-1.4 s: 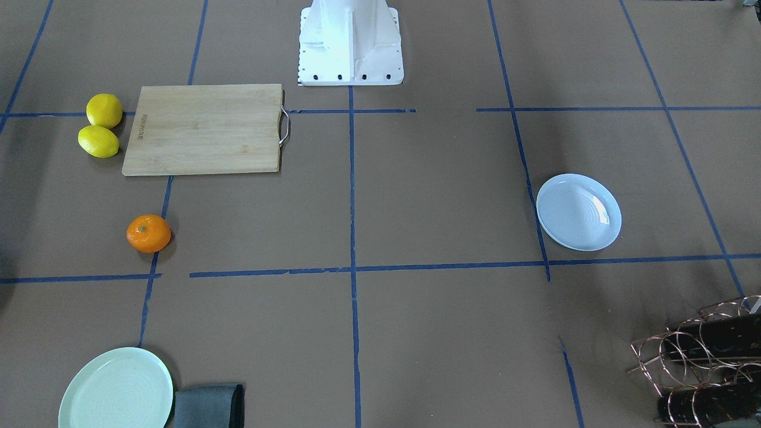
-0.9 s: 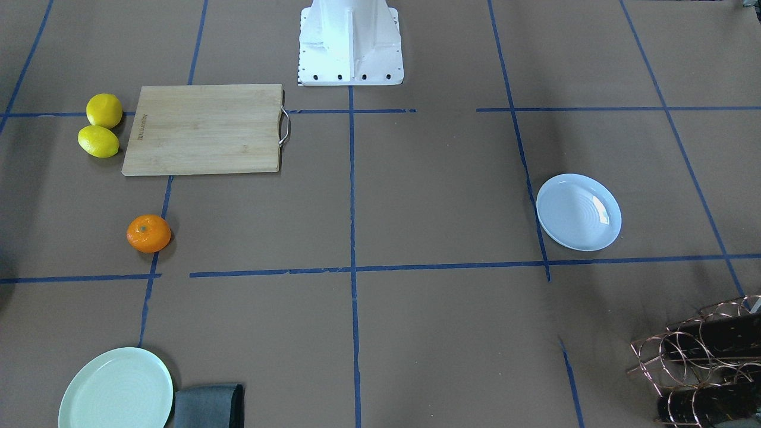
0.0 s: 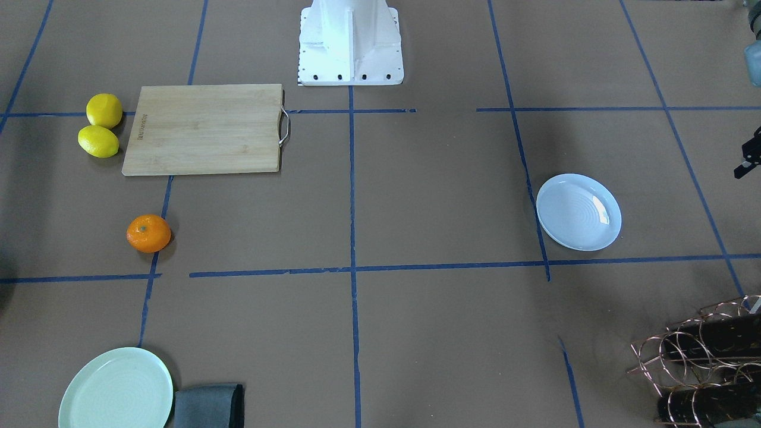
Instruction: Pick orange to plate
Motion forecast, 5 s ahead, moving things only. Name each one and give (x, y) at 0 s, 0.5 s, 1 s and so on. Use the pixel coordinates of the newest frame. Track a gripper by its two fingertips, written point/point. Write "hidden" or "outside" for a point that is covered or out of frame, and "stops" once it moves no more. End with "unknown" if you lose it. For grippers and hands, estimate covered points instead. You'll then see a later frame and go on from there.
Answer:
pale blue plate: (578, 212) (578, 212) (578, 212) (578, 212) (578, 212) (578, 212) (574, 207) (569, 203) (542, 201) (491, 204) (398, 212)
robot's left gripper: outside/(739, 176) outside/(718, 188) (700, 204)/(662, 195) (660, 206)/(627, 202) (633, 204)/(605, 201) (619, 204)/(598, 202) (615, 204)/(601, 203) (606, 203)/(605, 203) (590, 189)/(589, 189) (534, 199)/(533, 199) (429, 202)/(428, 202)

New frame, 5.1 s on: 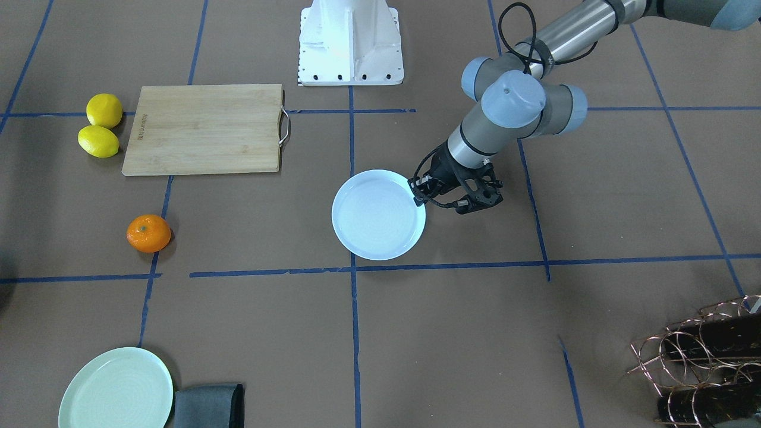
pale blue plate: (378, 214) (368, 217) (357, 220) stops
robot's left gripper: (418, 202)/(418, 202) (399, 205)/(397, 205) (406, 201)/(386, 206) (420, 197)/(386, 203) (447, 194)/(409, 198) (470, 193)/(431, 198) (476, 193)/(436, 196) stops
robot's right gripper: outside outside outside (75, 169)/(21, 171) (138, 188)/(88, 189) (161, 201)/(115, 203) (174, 218)/(129, 220) (178, 224)/(133, 227) (170, 229)/(124, 231) (171, 231)/(125, 233) (170, 233)/(133, 235)

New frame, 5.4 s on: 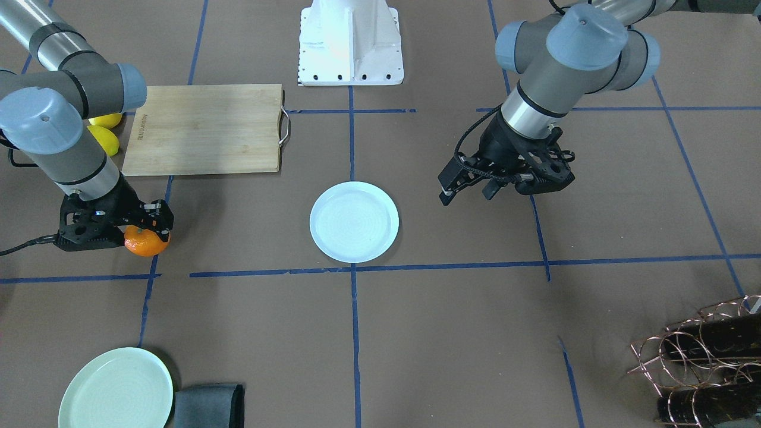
orange: (145, 238) (198, 228) (249, 221) (293, 222) (338, 223) (356, 225) stops
robot's left gripper: (485, 196)/(445, 200) (539, 201)/(494, 201) (618, 210)/(566, 207) (680, 210)/(624, 203) (727, 209)/(667, 201) (739, 208)/(678, 199) outside/(704, 192) outside outside outside outside
robot's right gripper: (166, 234)/(128, 236) (193, 231)/(153, 235) (282, 215)/(244, 217) (344, 217)/(309, 219) (364, 224)/(331, 225) (377, 219)/(335, 220) (358, 214)/(313, 214) (250, 205)/(196, 209) (102, 202)/(37, 212) outside outside

